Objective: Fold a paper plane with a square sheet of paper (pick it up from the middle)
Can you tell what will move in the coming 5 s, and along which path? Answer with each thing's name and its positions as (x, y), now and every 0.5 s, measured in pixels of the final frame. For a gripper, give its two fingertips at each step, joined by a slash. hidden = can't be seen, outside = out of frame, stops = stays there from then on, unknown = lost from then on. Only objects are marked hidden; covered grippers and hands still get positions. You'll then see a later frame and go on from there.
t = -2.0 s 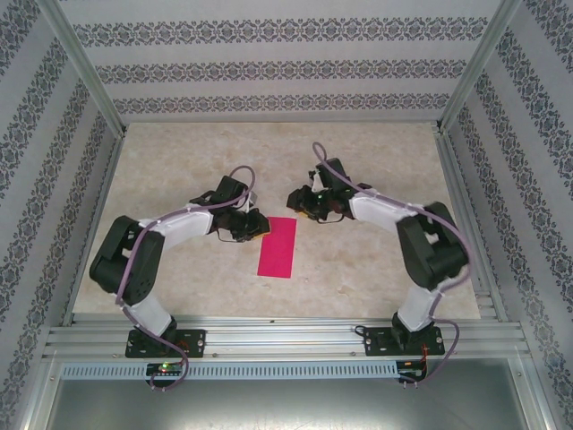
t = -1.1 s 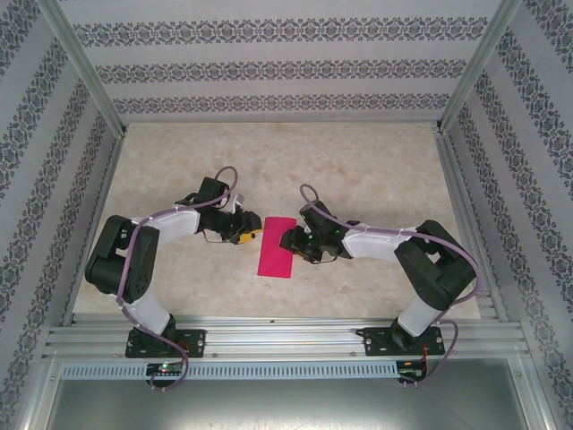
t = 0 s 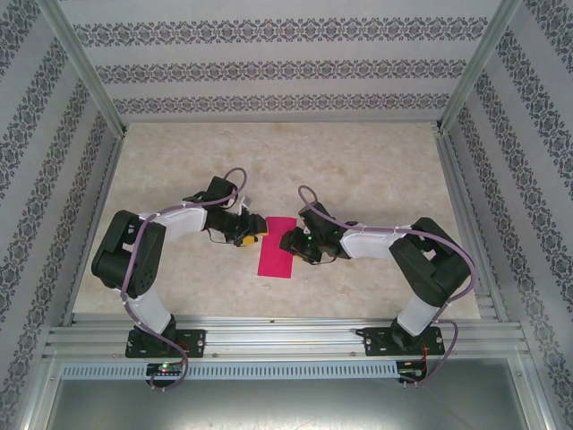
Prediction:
robot's left gripper: (258, 240)/(268, 234) (258, 244)/(269, 237) (262, 245)/(273, 239) (265, 246)/(275, 241) (258, 241)/(269, 236) (256, 245)/(268, 240) (256, 247)/(267, 243) (260, 254)/(271, 250) (256, 254)/(268, 250) (258, 257)/(269, 253) (253, 254)/(266, 250)

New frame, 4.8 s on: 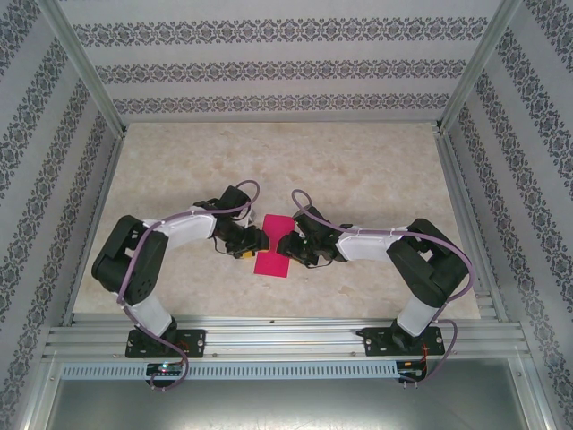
robot's left gripper: (255, 255)/(267, 251) (252, 258)/(265, 253) (254, 259)/(266, 255) (260, 261)/(270, 258) (265, 255)/(276, 251) (268, 244)/(277, 239) (271, 241)/(275, 239) (279, 229)/(280, 229) stops
robot's right gripper: (280, 252)/(290, 257) (281, 252)/(290, 257) (281, 252)/(290, 257) (281, 252)/(290, 257) (281, 252)/(290, 257) (279, 251)/(290, 256) (288, 235)/(302, 241) (273, 252)/(291, 248) (254, 265)/(275, 255) (261, 265)/(277, 257) (267, 264)/(279, 258)

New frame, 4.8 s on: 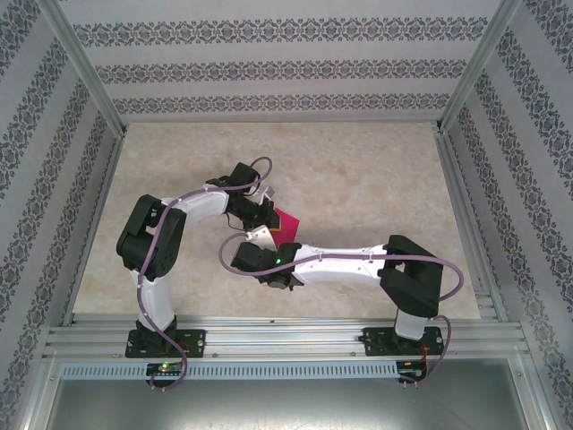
robot's left gripper: (279, 230)/(280, 229) (279, 230)/(280, 230) (279, 230)/(280, 230) (279, 231)/(280, 230) (279, 228)/(280, 228) (279, 228)/(281, 227) (255, 225)/(268, 220) (252, 262)/(257, 260) (263, 271)/(267, 269) (259, 267)/(262, 267) (256, 265)/(260, 264)
robot's right gripper: (264, 263)/(276, 257) (268, 262)/(281, 257) (265, 263)/(283, 256) (252, 265)/(276, 252) (262, 265)/(274, 258) (272, 261)/(273, 260) (274, 260)/(275, 260) (277, 258)/(278, 258) (279, 259)/(280, 259) (281, 257)/(282, 257) (282, 249)/(284, 249)

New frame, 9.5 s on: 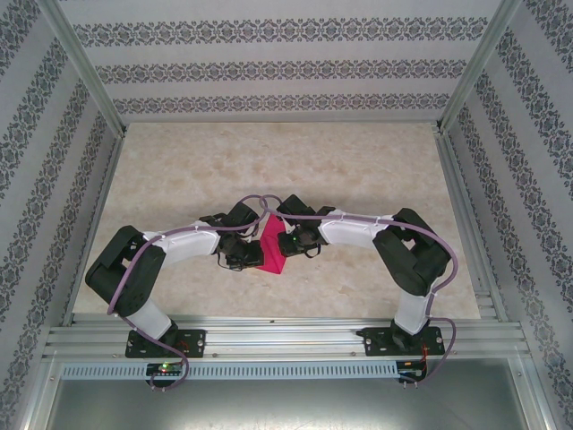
robot's left gripper: (257, 265)/(261, 265) (256, 264)/(262, 264) (262, 233)/(262, 233) (272, 235)/(273, 235) (274, 242)/(274, 242) stops
robot's right gripper: (285, 250)/(288, 249) (285, 250)/(288, 249) (285, 250)/(288, 249) (284, 250)/(288, 249) (284, 250)/(288, 249) (281, 249)/(290, 247) (275, 248)/(276, 248) (267, 258)/(268, 258) (270, 263)/(272, 263) stops

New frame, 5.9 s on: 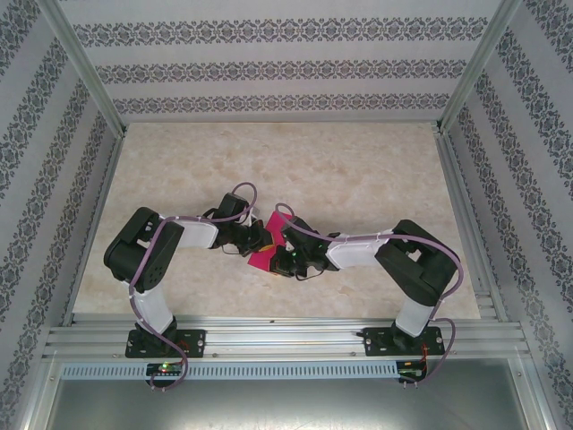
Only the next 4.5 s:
robot's left gripper: (273, 245)/(274, 245) (273, 245)/(274, 245) (273, 245)/(274, 245) (274, 245)/(274, 245) (272, 240)/(275, 238) (274, 246)/(277, 245) (269, 242)/(271, 240) (259, 234)/(261, 233) (270, 236)/(272, 235) (268, 244)/(269, 244)

